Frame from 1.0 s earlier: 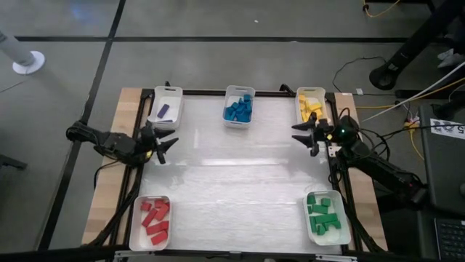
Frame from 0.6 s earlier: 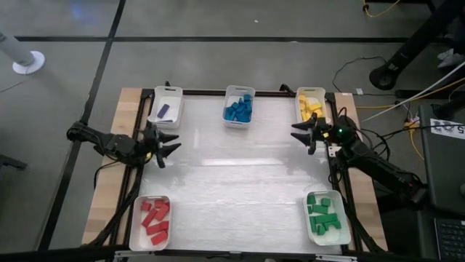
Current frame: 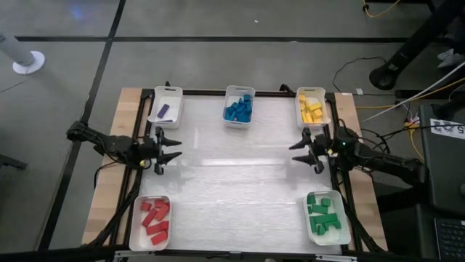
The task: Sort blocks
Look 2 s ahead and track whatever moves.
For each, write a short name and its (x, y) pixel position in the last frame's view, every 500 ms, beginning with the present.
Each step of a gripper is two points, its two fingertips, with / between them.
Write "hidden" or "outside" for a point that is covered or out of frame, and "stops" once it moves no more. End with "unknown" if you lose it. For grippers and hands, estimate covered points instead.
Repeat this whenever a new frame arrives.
robot's right gripper: (291, 157)/(288, 148) (302, 169)/(296, 159) (300, 169)/(295, 160) (296, 167)/(292, 157) (292, 157)/(290, 146)

